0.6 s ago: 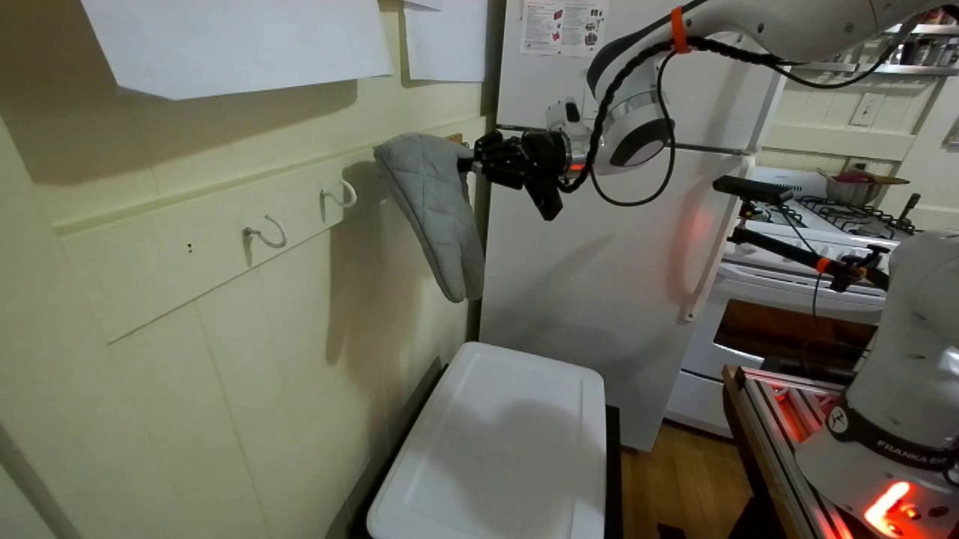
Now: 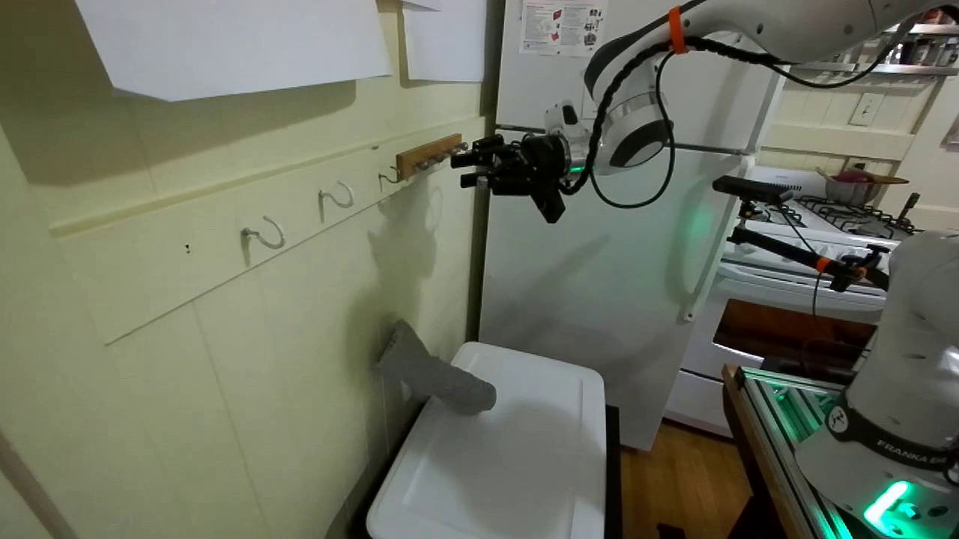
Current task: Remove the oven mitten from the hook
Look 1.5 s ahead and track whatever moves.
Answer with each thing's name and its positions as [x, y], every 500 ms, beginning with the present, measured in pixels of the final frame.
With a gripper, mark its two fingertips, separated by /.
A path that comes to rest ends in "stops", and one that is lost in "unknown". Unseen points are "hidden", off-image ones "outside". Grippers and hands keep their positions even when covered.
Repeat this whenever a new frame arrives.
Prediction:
gray oven mitten: [429, 373] [415, 445] stops
gripper: [452, 165]/[461, 183] [461, 181]/[477, 211] [480, 224]/[501, 246] [516, 260]/[539, 281]

